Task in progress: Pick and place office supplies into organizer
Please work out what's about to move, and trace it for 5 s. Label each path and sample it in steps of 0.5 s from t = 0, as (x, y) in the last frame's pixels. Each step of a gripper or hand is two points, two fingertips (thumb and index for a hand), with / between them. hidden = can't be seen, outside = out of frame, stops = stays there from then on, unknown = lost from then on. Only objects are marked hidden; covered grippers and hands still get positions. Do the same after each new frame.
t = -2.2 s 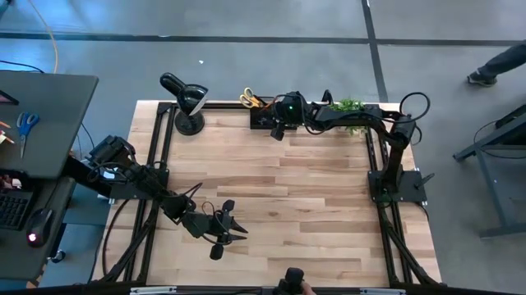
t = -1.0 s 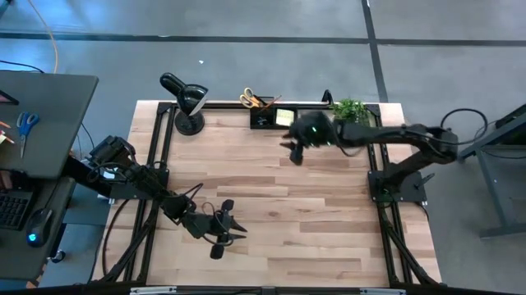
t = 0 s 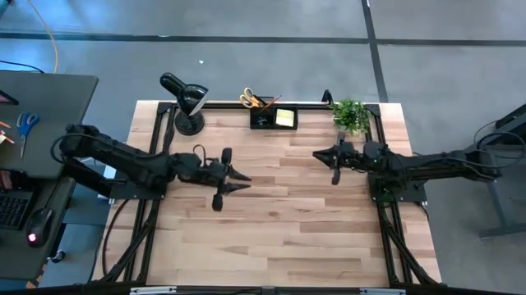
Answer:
robot's left gripper: (251, 180)/(251, 185) (238, 169)/(237, 173) (223, 163)/(222, 167) (215, 165)/(215, 166) (207, 165)/(207, 166) (203, 166)/(203, 167) (205, 167)/(204, 168) stops
robot's right gripper: (312, 154)/(312, 153) (314, 156)/(314, 156) (319, 158)/(319, 158) (320, 160)/(320, 160) (323, 162)/(323, 162) (325, 161)/(325, 161) (325, 161)/(325, 161) (325, 162)/(325, 162) (333, 160)/(333, 160) (334, 163)/(334, 163) (330, 168)/(330, 168)

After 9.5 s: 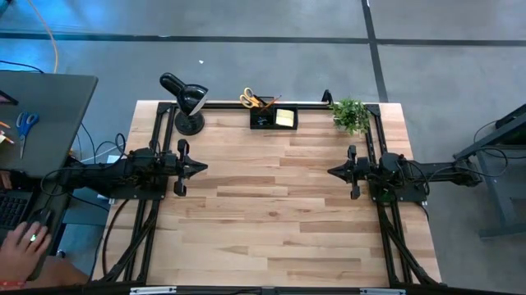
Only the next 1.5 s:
hand on the left: (10, 232)/(25, 222) (13, 231)/(29, 219) (16, 230)/(33, 216) (16, 230)/(34, 216)

